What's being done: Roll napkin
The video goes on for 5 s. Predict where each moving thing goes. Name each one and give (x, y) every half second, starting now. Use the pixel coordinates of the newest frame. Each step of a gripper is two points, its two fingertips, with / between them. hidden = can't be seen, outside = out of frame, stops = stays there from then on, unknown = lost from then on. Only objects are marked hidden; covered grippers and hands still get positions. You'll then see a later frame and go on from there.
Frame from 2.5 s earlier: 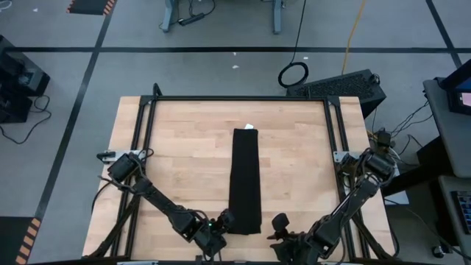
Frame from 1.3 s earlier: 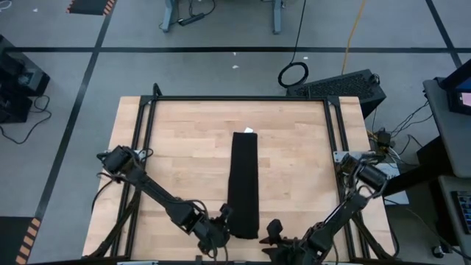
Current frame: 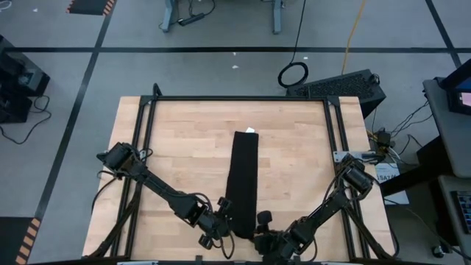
robot's left gripper: (229, 226)/(229, 226) (228, 236)/(228, 236) (233, 232)/(233, 232) (229, 217)/(229, 218) (230, 214)/(230, 215) (231, 214)/(231, 214) (231, 213)/(231, 213) (231, 213)/(232, 213) (226, 205)/(226, 213) (228, 212)/(226, 222) (232, 218)/(229, 228)
robot's right gripper: (250, 234)/(250, 228) (252, 237)/(252, 237) (250, 241)/(250, 241) (247, 221)/(247, 221) (250, 211)/(250, 211) (251, 220)/(252, 212) (249, 233)/(249, 224) (244, 225)/(245, 214) stops

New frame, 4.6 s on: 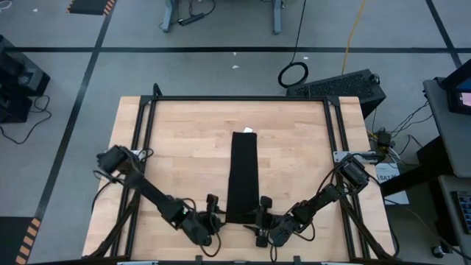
black cloth napkin: (243, 180) (243, 180) (242, 182) (241, 184) (240, 187) (238, 188) (236, 190) (238, 190) stops
robot's left gripper: (228, 213)/(226, 223) (233, 218)/(230, 231) (232, 212)/(229, 226) (230, 216)/(229, 221) (229, 223)/(229, 225) (227, 227)/(227, 228) (225, 232)/(225, 233) (214, 219)/(213, 228) (216, 222)/(214, 236) (221, 220)/(220, 232) (222, 229)/(222, 230)
robot's right gripper: (244, 225)/(246, 215) (244, 226)/(246, 215) (244, 226)/(246, 216) (249, 232)/(249, 217) (256, 240)/(257, 224) (252, 236)/(252, 224) (248, 231)/(248, 228) (246, 233)/(246, 232) stops

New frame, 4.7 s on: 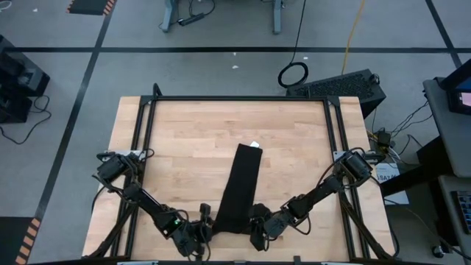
robot's left gripper: (222, 225)/(221, 231) (223, 232)/(223, 232) (228, 231)/(228, 231) (230, 227)/(230, 227) (230, 228)/(231, 228) (230, 228)/(230, 228) (231, 226)/(232, 227) (222, 222)/(222, 234) (226, 221)/(224, 235) (229, 222)/(227, 233) (230, 219)/(228, 230)
robot's right gripper: (242, 234)/(243, 233) (247, 238)/(247, 234) (260, 246)/(259, 232) (253, 238)/(253, 228) (251, 234)/(250, 225) (250, 230)/(250, 219) stops

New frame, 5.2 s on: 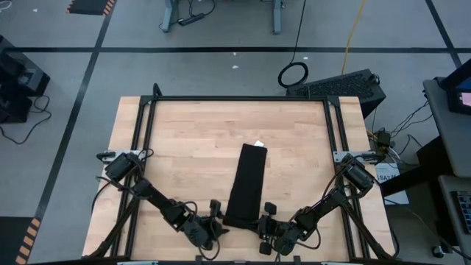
robot's left gripper: (232, 219)/(229, 230) (232, 217)/(232, 224) (232, 219)/(232, 220) (228, 223)/(228, 224) (227, 222)/(227, 223) (227, 220)/(228, 221) (228, 219)/(228, 220) (230, 217)/(231, 220) (228, 210)/(225, 221) (224, 213)/(221, 224) (226, 209)/(224, 218)
robot's right gripper: (250, 228)/(251, 224) (250, 228)/(251, 224) (252, 230)/(253, 224) (261, 237)/(262, 225) (253, 237)/(253, 226) (247, 234)/(247, 223) (245, 227)/(246, 219) (246, 223)/(246, 223) stops

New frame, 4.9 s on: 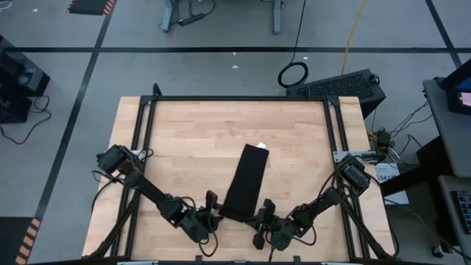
robot's right gripper: (246, 221)/(246, 221) (246, 222)/(246, 221) (248, 231)/(249, 220) (253, 231)/(254, 219) (246, 230)/(247, 217) (245, 226)/(246, 216) (246, 224)/(247, 215) stops

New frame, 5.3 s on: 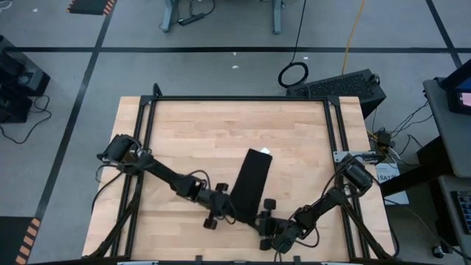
robot's left gripper: (228, 213)/(228, 214) (226, 216)/(226, 217) (227, 214)/(227, 215) (229, 217)/(229, 218) (229, 217)/(229, 218) (229, 216)/(229, 218) (229, 217)/(228, 220) (229, 209)/(224, 222) (231, 212)/(226, 223) (233, 211)/(230, 220) (233, 207)/(231, 215)
robot's right gripper: (249, 224)/(249, 219) (256, 231)/(257, 218) (248, 233)/(249, 222) (245, 228)/(246, 218) (248, 226)/(251, 211) (247, 225)/(248, 216) stops

